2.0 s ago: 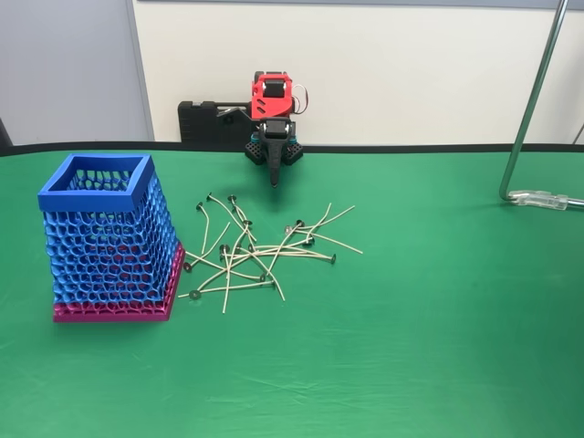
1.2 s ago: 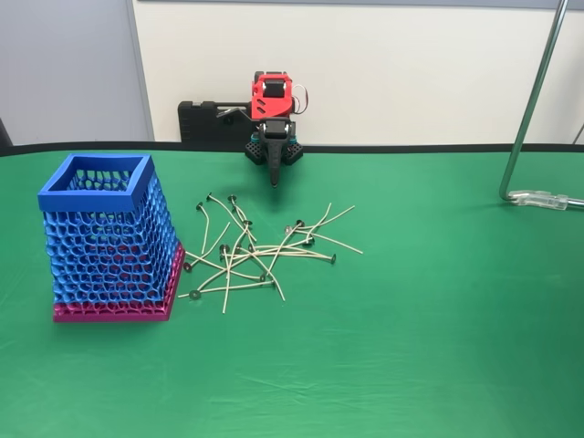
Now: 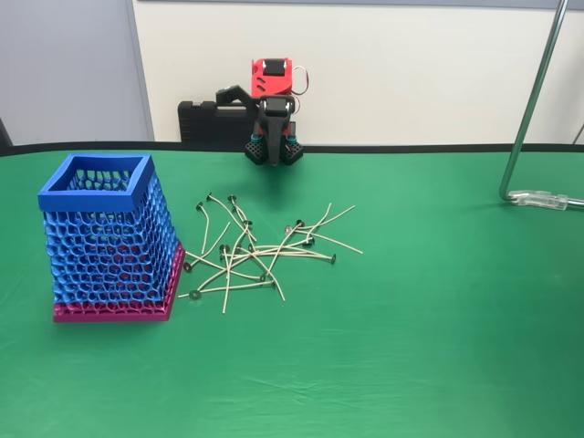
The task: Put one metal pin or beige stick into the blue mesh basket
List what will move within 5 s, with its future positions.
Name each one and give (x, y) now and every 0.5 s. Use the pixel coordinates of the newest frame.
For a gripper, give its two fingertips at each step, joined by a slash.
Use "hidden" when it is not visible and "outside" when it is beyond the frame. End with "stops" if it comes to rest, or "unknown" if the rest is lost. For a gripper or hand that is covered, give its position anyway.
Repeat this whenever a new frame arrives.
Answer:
gripper: (274, 167)/(274, 167) (273, 146)/(273, 146) (267, 141)/(267, 141) (270, 153)/(270, 153) (287, 182)/(287, 182) (318, 201)/(318, 201) (333, 213)/(333, 213) (342, 222)/(342, 222) (338, 224)/(338, 224) (333, 229)/(344, 233) (329, 235)/(341, 240)

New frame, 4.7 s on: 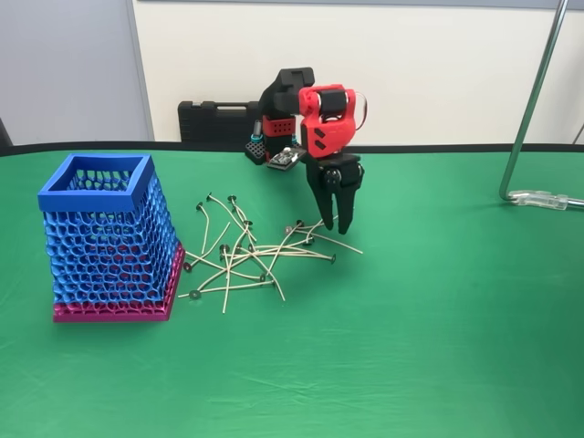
beige wick with metal tab: (287, 255) (287, 255) (287, 255) (287, 255) (287, 255) (286, 255) (286, 255) (284, 254) (281, 252) (281, 246) (282, 235)
beige wick with metal tab: (263, 263) (263, 263) (263, 263) (263, 263) (263, 263) (263, 263) (263, 263) (262, 262) (262, 260) (262, 254) (264, 249)
beige wick with metal tab: (279, 249) (279, 249) (279, 249) (279, 249) (279, 249) (279, 249) (279, 249) (279, 249) (280, 248) (281, 244) (279, 234)
gripper: (331, 231)/(342, 236) (327, 238)/(340, 242) (327, 244)/(342, 248) (324, 249)/(339, 254) (325, 253)/(339, 257) (327, 254)/(340, 259) (326, 256)/(338, 261) (326, 257)/(332, 259) (327, 256)/(327, 256) (325, 254)/(325, 254) (328, 233)/(328, 233)

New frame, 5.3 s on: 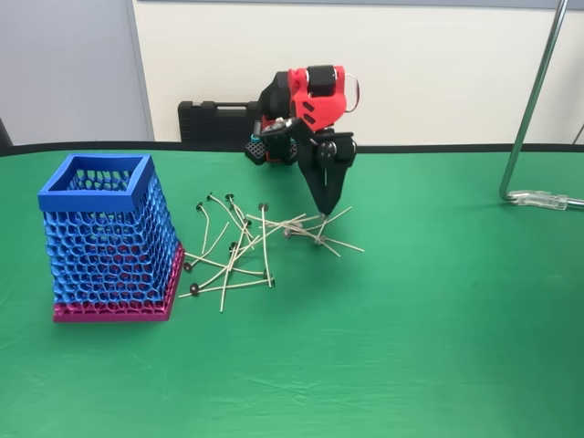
beige wick with metal tab: (284, 224) (284, 192) (272, 152) (237, 96) (192, 35) (143, 42) (109, 97) (105, 95) (101, 97) (101, 116) (101, 135)
beige wick with metal tab: (267, 233) (277, 252) (283, 266) stops
beige wick with metal tab: (274, 223) (278, 215) (267, 229) (258, 240) stops
gripper: (327, 216)/(327, 216) (315, 175)/(315, 175) (293, 117)/(293, 117) (265, 38)/(266, 38) outside outside (102, 56)/(102, 56) (107, 48)/(107, 48) (94, 47)/(94, 47) (89, 17)/(89, 17) (93, 82)/(93, 82)

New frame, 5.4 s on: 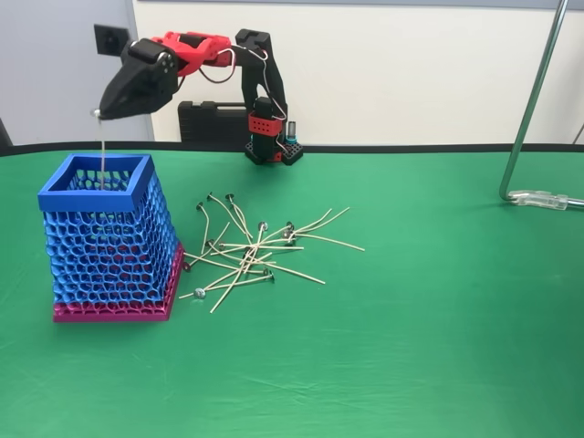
beige wick with metal tab: (101, 151) (82, 198) (102, 240) (106, 248) stops
gripper: (97, 112)/(97, 112) (84, 109)/(73, 64) (97, 106)/(95, 99) (194, 82)/(194, 82) (254, 111)/(254, 111) (263, 139)/(263, 139) (264, 167)/(264, 167) (265, 178)/(265, 178) (266, 187)/(266, 187) stops

